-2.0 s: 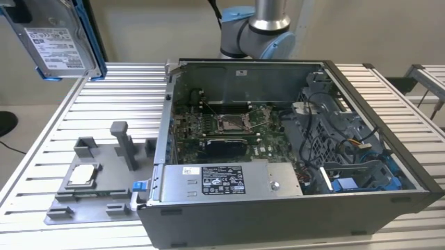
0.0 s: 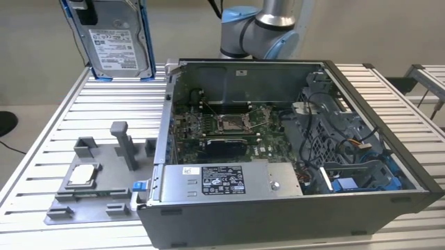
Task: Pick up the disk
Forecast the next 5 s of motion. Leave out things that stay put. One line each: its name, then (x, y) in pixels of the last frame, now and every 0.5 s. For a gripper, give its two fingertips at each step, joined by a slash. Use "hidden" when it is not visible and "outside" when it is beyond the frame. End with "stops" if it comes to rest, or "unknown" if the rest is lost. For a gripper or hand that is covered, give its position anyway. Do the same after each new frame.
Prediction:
hard disk in blue caddy: (111, 36) (125, 37) (138, 37) (152, 38) (168, 39) (180, 39) (196, 40) (209, 42) (223, 43) (236, 45) (250, 47)
black two-finger gripper: (89, 24)/(93, 18) (103, 24)/(107, 19) (118, 25)/(121, 20) (132, 26)/(135, 21) (149, 27)/(152, 22) (162, 28)/(164, 22) (179, 29)/(180, 23) (194, 30)/(195, 25) (208, 32)/(209, 27) (223, 34)/(223, 28) (237, 36)/(237, 30)

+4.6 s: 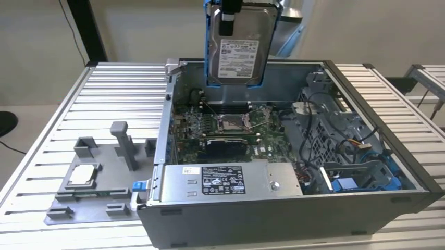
hard disk in blue caddy: (238, 45) (252, 47) (264, 49) (274, 52) (286, 57) (297, 62) (308, 66) (317, 71) (326, 76) (337, 82) (347, 88)
black two-finger gripper: (226, 34)/(226, 28) (240, 37)/(240, 31) (252, 39)/(251, 34) (263, 43)/(261, 37) (275, 47)/(273, 41) (286, 52)/(284, 46) (297, 57)/(294, 51) (307, 62)/(304, 56) (317, 68)/(313, 61) (328, 74)/(323, 67) (338, 81)/(334, 74)

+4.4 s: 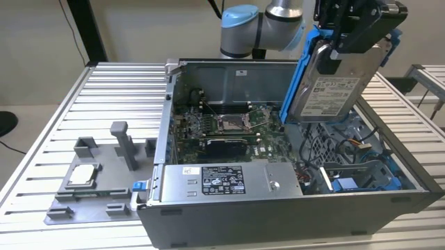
hard disk in blue caddy: (335, 81) (345, 87) (355, 92) (365, 96) (373, 99) (383, 103) (391, 109) (394, 117) (396, 122) (397, 125) (398, 127)
black two-finger gripper: (325, 73)/(321, 66) (336, 79)/(332, 72) (347, 85)/(342, 78) (358, 90)/(352, 83) (369, 93)/(362, 86) (380, 98)/(373, 91) (390, 105)/(383, 97) (396, 113)/(389, 106) (399, 118)/(391, 111) (400, 122)/(392, 114) (401, 125)/(393, 117)

